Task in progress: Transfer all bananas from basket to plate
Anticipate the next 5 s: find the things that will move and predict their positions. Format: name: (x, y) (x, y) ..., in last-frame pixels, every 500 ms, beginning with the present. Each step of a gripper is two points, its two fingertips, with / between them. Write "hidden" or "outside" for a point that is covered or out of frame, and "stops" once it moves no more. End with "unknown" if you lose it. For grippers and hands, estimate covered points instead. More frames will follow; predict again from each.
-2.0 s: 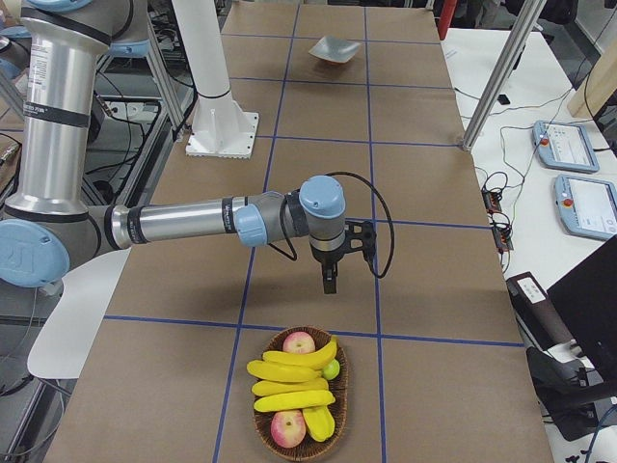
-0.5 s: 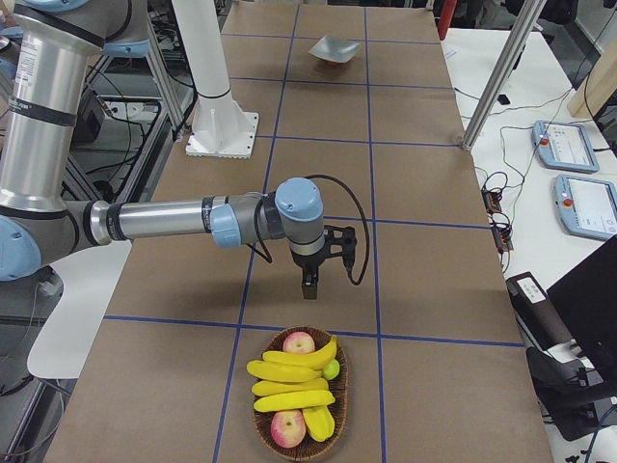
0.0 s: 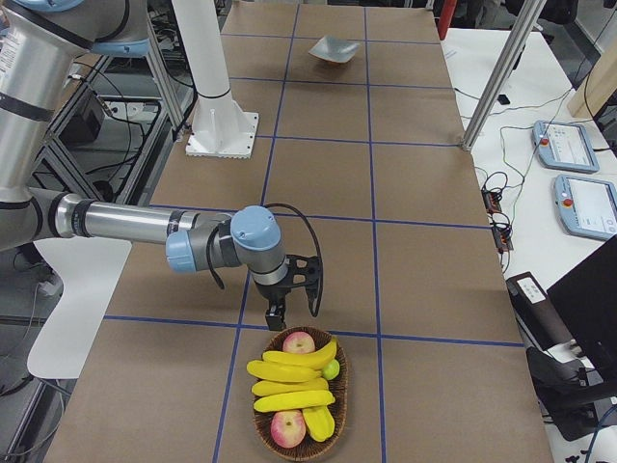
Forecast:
yellow banana: (283, 371) (283, 371) (283, 371) (285, 371) (286, 370) (288, 369) (292, 363) (299, 355) (310, 340) (323, 315) (338, 273)
robot's left gripper: outside/(339, 3) outside/(339, 2) outside/(340, 2) outside/(340, 2) outside/(341, 2) outside/(341, 2) outside/(341, 2) outside/(341, 2) outside/(343, 2) outside/(346, 5) (358, 12)/(360, 15)
robot's right gripper: (287, 294)/(282, 327) (266, 332)/(261, 368) (259, 347)/(255, 383) (264, 353)/(261, 385) (265, 360)/(262, 385) (268, 361)/(267, 377) (271, 354)/(270, 371) (278, 347)/(278, 364) (283, 336)/(283, 353) (292, 314)/(291, 330) (329, 266)/(329, 281)

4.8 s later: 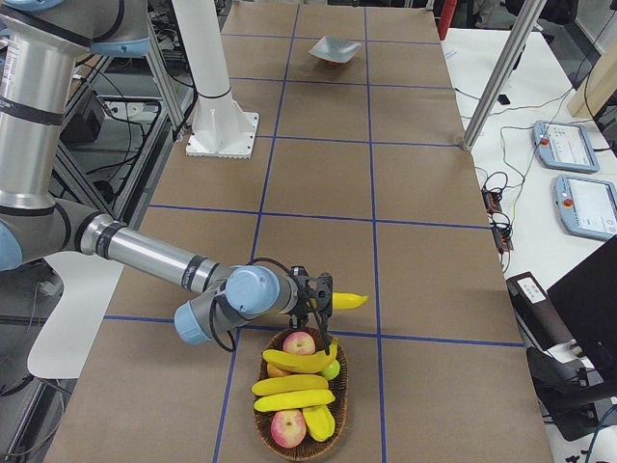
yellow banana: (331, 301) (347, 238) (364, 175) (365, 137) (354, 122) (349, 113) (348, 107) (348, 107) (347, 106) (346, 101) (344, 80)
robot's left gripper: (352, 5)/(353, 9) (362, 25)/(364, 28) (366, 46)/(368, 47) (368, 63)/(372, 61) (363, 85)/(364, 81) (357, 99)/(357, 96) (353, 105)/(354, 102) (352, 109)/(354, 106) (352, 111)/(353, 109) (351, 110)/(352, 109) (348, 87)/(349, 87)
robot's right gripper: (311, 291)/(311, 306) (349, 225)/(349, 239) (361, 159)/(361, 171) (347, 120)/(347, 131) (339, 112)/(338, 123) (336, 104)/(336, 115) (337, 102)/(337, 112) (337, 100)/(338, 111) (338, 98)/(339, 112) (331, 98)/(331, 124) (337, 125)/(336, 152)

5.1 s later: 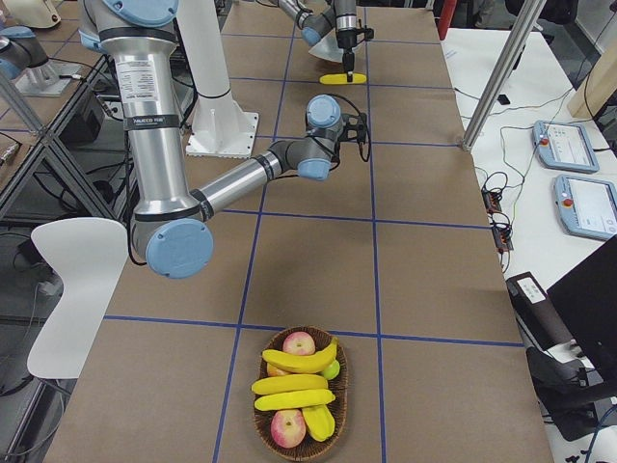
yellow banana: (343, 78) (343, 60) (343, 45) (341, 46) (339, 48) stops
robot's left gripper: (348, 84)/(349, 84) (344, 62)/(344, 63) (345, 49)/(345, 52) (342, 49)/(342, 53) (342, 46)/(342, 53) (344, 40)/(343, 48) (343, 31)/(344, 37) (342, 28)/(343, 35) stops
robot's right gripper: (338, 128)/(337, 154) (343, 142)/(341, 168) (344, 145)/(343, 172) (345, 151)/(343, 177) (345, 151)/(343, 178) (346, 160)/(343, 186) (345, 193)/(342, 221) (325, 248)/(322, 279) (310, 292)/(308, 325) (314, 320)/(317, 353) (317, 337)/(320, 368)

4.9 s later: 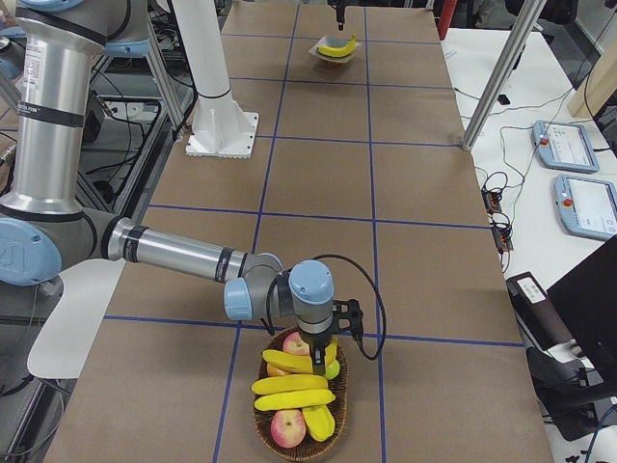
curved yellow banana: (303, 361) (303, 361) (303, 361) (303, 362) (303, 363) (303, 357) (303, 346) (318, 310) (350, 241) (352, 183) (346, 127)
robot's left gripper: (341, 27)/(340, 33) (341, 26)/(340, 32) (341, 26)/(340, 32) (341, 26)/(340, 32) (341, 24)/(340, 30) (342, 21)/(341, 25) (342, 20)/(341, 25) (345, 22)/(345, 26) (361, 29)/(362, 31) (362, 52)/(361, 53) (356, 67)/(352, 67)
robot's right gripper: (317, 336)/(320, 368) (312, 343)/(316, 370) (310, 346)/(315, 372) (309, 350)/(314, 373) (310, 354)/(315, 375) (317, 354)/(321, 368) (313, 344)/(317, 358) (324, 318)/(328, 332) (357, 246)/(359, 259) (364, 167)/(366, 177) (350, 122)/(351, 132)

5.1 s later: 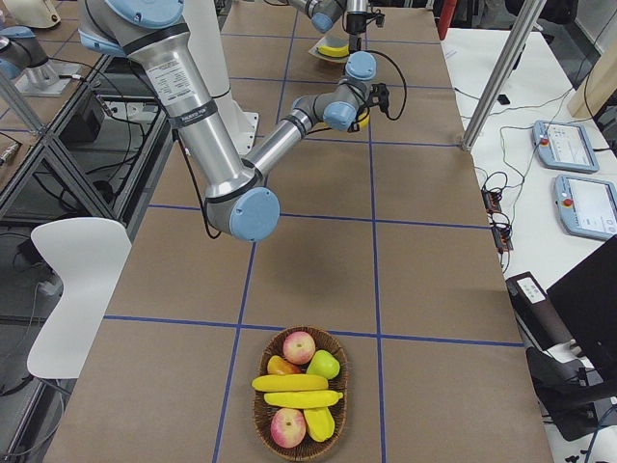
curved yellow banana: (345, 122) (343, 109) (341, 97) (342, 91) (341, 89) (338, 87) (336, 85) (339, 78) (345, 67) (348, 58) (344, 51)
robot's left gripper: (355, 69)/(352, 68) (345, 79)/(341, 78) (335, 86)/(331, 82) (332, 89)/(328, 86) (331, 90)/(326, 88) (330, 92)/(326, 90) (327, 95)/(325, 93) (327, 95)/(325, 94) (338, 79)/(339, 80) (338, 63)/(341, 65) (336, 55)/(338, 57)
robot's right gripper: (348, 120)/(350, 130) (343, 104)/(345, 114) (347, 96)/(348, 106) (347, 92)/(349, 102) (346, 89)/(347, 99) (343, 86)/(345, 96) (342, 85)/(344, 95) (342, 80)/(346, 103) (350, 108)/(351, 134) (366, 146)/(363, 171) (371, 159)/(367, 184)

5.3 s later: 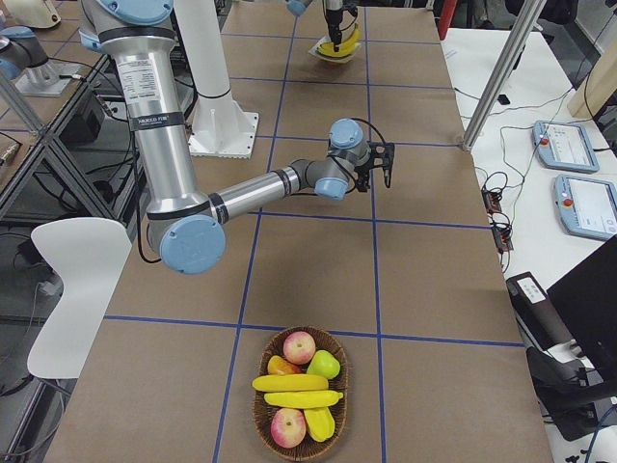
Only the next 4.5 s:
robot's left gripper: (333, 50)/(335, 54) (329, 50)/(330, 54) (330, 52)/(329, 56) (330, 53)/(329, 57) (331, 51)/(330, 57) (333, 38)/(331, 46) (334, 34)/(333, 42) (333, 35)/(333, 43) (333, 40)/(333, 48) (332, 42)/(333, 50)
robot's right gripper: (371, 161)/(368, 186) (372, 162)/(368, 187) (372, 161)/(368, 186) (373, 160)/(370, 185) (373, 160)/(369, 185) (369, 174)/(366, 200) (354, 236)/(352, 265) (326, 307)/(324, 341) (292, 342)/(288, 377) (280, 360)/(276, 396)

